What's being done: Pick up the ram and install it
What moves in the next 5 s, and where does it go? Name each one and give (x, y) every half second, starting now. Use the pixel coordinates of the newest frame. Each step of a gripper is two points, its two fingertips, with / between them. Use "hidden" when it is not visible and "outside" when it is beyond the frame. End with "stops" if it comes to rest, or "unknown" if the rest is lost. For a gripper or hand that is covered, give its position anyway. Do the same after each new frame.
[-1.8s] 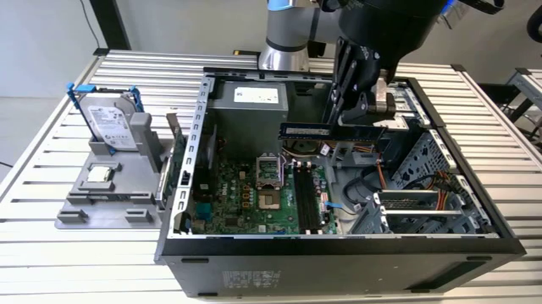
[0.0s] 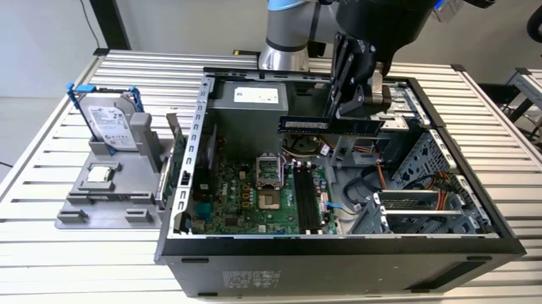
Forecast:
RAM stick: (331, 126) (331, 125) (333, 119) (336, 114) (339, 110) stops
gripper: (334, 125)/(334, 125) (334, 125)/(334, 125) (336, 120)/(336, 120) (339, 113)/(339, 113) (342, 110)/(342, 110) stops

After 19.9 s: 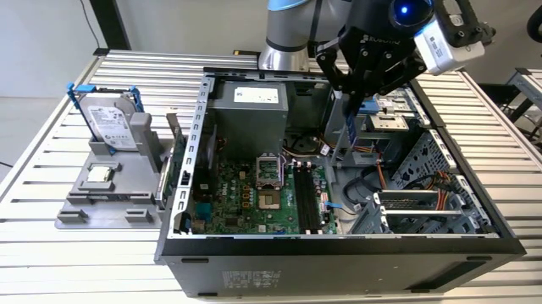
RAM stick: (350, 113) (349, 115) (349, 117) (348, 121) (346, 125) (345, 130) (343, 134) stops
gripper: (349, 113)/(349, 113) (348, 115)/(348, 115) (348, 116)/(348, 116) (347, 119)/(347, 119) (346, 124)/(346, 124) (345, 128)/(345, 128) (343, 132)/(343, 132) stops

